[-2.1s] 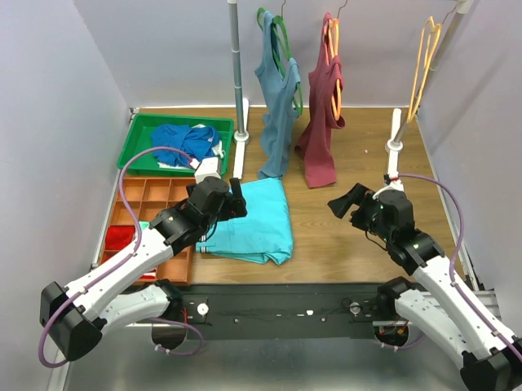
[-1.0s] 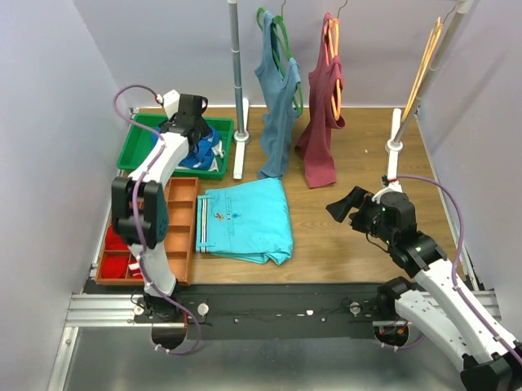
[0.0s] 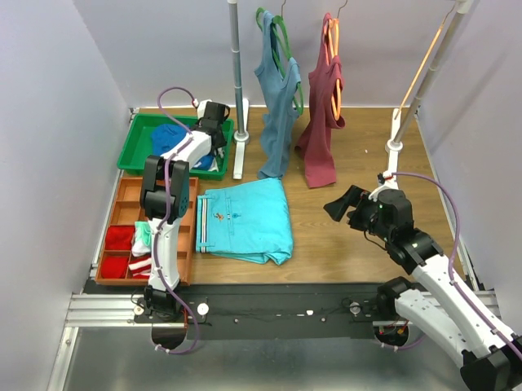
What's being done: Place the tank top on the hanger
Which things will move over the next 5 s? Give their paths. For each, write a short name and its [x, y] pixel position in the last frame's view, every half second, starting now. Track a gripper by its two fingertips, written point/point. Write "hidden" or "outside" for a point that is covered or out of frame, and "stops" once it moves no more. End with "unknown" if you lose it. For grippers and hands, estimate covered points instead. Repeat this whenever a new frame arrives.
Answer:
royal blue tank top: [183, 145] [183, 144] [182, 132] [196, 124] [250, 169] [294, 211] [294, 216] [294, 216] [299, 203] [310, 177] [303, 163]
robot's left gripper: [209, 145]/[216, 143] [203, 121]/[203, 121] [170, 72]/[170, 72] [160, 12]/[160, 12] [247, 40]/[247, 40] [297, 133]/[297, 133] [296, 140]/[296, 140] [295, 140]/[295, 140] [293, 139]/[293, 139] [276, 94]/[276, 94] [259, 91]/[259, 91]
robot's right gripper: [327, 206]/[347, 213] [325, 206]/[346, 213] [324, 201]/[344, 208] [321, 177]/[341, 184] [327, 164]/[347, 170] [325, 196]/[340, 202] [311, 211]/[324, 217] [307, 207]/[321, 212] [315, 197]/[315, 197] [353, 125]/[353, 125] [357, 113]/[357, 113]

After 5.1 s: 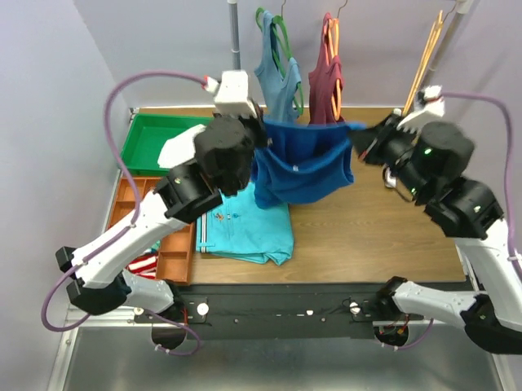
royal blue tank top: [303, 161] [296, 206] [297, 207] [296, 209] [296, 208] [296, 207] [316, 170] [327, 157] [309, 217] [306, 230] [306, 230]
robot's left gripper: [262, 108]/[262, 108] [268, 200]/[268, 200] [279, 185]/[279, 185] [261, 190]/[276, 191] [263, 197]/[276, 198] [270, 194]/[270, 194] [261, 130]/[261, 130] [265, 91]/[265, 91] [270, 202]/[270, 202] [260, 215]/[276, 215] [247, 198]/[267, 204]
robot's right gripper: [350, 132]/[350, 132] [321, 226]/[321, 226] [339, 210]/[339, 210] [332, 221]/[332, 221] [331, 221]/[331, 221] [333, 207]/[333, 207] [370, 137]/[370, 137] [403, 83]/[403, 83] [340, 215]/[340, 215] [327, 225]/[345, 232] [363, 154]/[383, 161]

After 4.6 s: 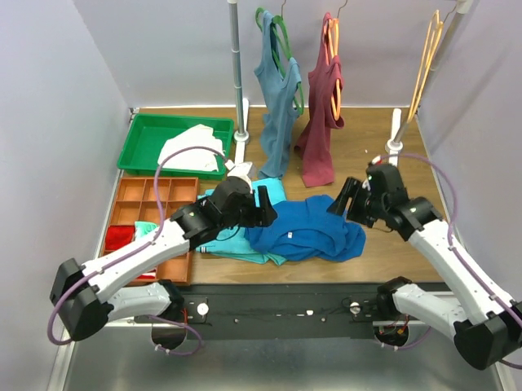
yellow hanger: [427, 62] [425, 64] [426, 62] [425, 64] [427, 66] [429, 64] [420, 70] [404, 92] [367, 155] [346, 187] [334, 201]
robot's left gripper: [256, 213]/[276, 214] [245, 199]/[265, 205] [239, 202]/[259, 210] [237, 201]/[256, 209] [235, 200]/[254, 208] [234, 199]/[252, 206] [234, 199]/[252, 205] [236, 200]/[254, 207] [243, 208]/[261, 214] [255, 228]/[271, 233] [256, 237]/[269, 239]
robot's right gripper: [329, 210]/[347, 217] [381, 133]/[404, 142] [386, 92]/[417, 102] [415, 69]/[446, 81] [420, 85]/[425, 87] [420, 83]/[420, 83] [419, 71]/[419, 71] [407, 113]/[407, 113] [375, 181]/[375, 181] [353, 213]/[353, 213] [353, 218]/[353, 218]

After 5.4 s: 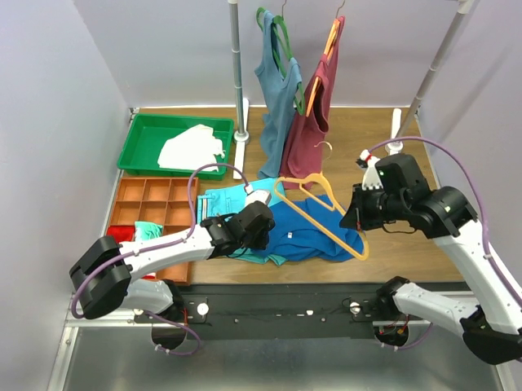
yellow hanger: [325, 209] [327, 202] [333, 219] [333, 234] [329, 242] [318, 239] [309, 229] [304, 222] [298, 215] [295, 212] [294, 212]
robot's left gripper: [261, 238]/[268, 239] [267, 229]/[267, 229] [265, 196]/[265, 196] [267, 192]/[267, 192] [268, 188]/[268, 188] [269, 187]/[269, 187] [267, 185]/[267, 185] [267, 184]/[267, 184] [267, 181]/[267, 181] [257, 175]/[268, 174] [279, 181]/[296, 187]
robot's right gripper: [342, 223]/[342, 223] [347, 218]/[347, 218] [355, 238]/[355, 238] [356, 254]/[356, 254] [353, 262]/[353, 262] [335, 258]/[335, 258] [331, 252]/[331, 252] [325, 240]/[325, 240] [317, 233]/[317, 233] [312, 232]/[312, 232] [310, 230]/[310, 230]

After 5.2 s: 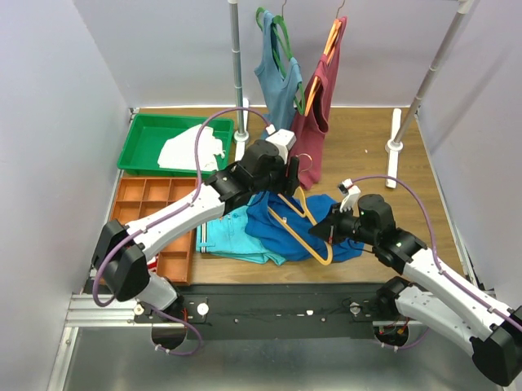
yellow hanger: [294, 212] [294, 212] [294, 212] [291, 212] [289, 211] [289, 211] [289, 211] [289, 211] [288, 207] [284, 201] [279, 196]
robot's left gripper: [282, 176]/[299, 183] [290, 172]/[307, 180] [301, 179]/[301, 179] [292, 177]/[292, 177] [289, 177]/[289, 177] [288, 177]/[288, 177] [288, 177]/[288, 177] [288, 177]/[288, 177] [287, 176]/[287, 176] [274, 166]/[274, 166] [266, 164]/[266, 164]
robot's right gripper: [310, 230]/[310, 230] [310, 230]/[310, 230] [311, 230]/[311, 230] [317, 220]/[326, 221] [325, 229]/[331, 231] [323, 228]/[330, 230] [314, 231]/[322, 232] [315, 235]/[324, 237] [322, 234]/[322, 234] [327, 234]/[327, 234] [332, 230]/[332, 230]

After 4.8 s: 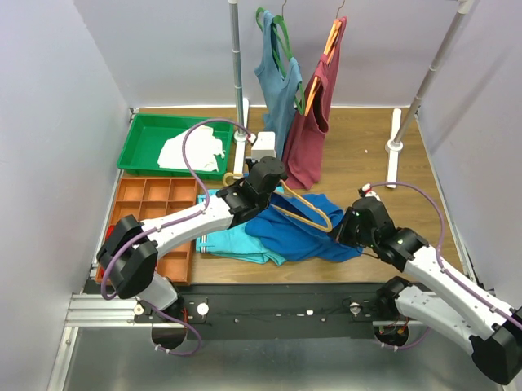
royal blue tank top: [299, 226] [299, 226] [299, 226] [301, 226] [302, 226] [302, 225] [302, 225] [305, 222] [305, 213] [302, 216] [303, 218]
yellow hanger: [280, 196] [279, 195] [279, 195] [279, 194] [279, 193] [281, 194] [281, 194] [282, 182] [287, 163] [292, 171] [294, 173]
robot's left gripper: [268, 164]/[268, 164] [265, 163]/[265, 163] [265, 163]/[265, 163] [266, 163]/[266, 163] [268, 162]/[268, 162] [274, 165]/[274, 165] [275, 165]/[275, 165] [280, 146]/[280, 146] [287, 113]/[287, 113] [302, 138]/[302, 138] [308, 140]/[308, 140]
robot's right gripper: [331, 233]/[331, 233] [335, 222]/[335, 222] [339, 225]/[339, 225] [335, 210]/[335, 210] [314, 195]/[314, 195] [309, 184]/[317, 186] [316, 187]/[328, 187] [324, 175]/[338, 174] [337, 157]/[352, 153] [325, 179]/[338, 174] [322, 193]/[335, 188]

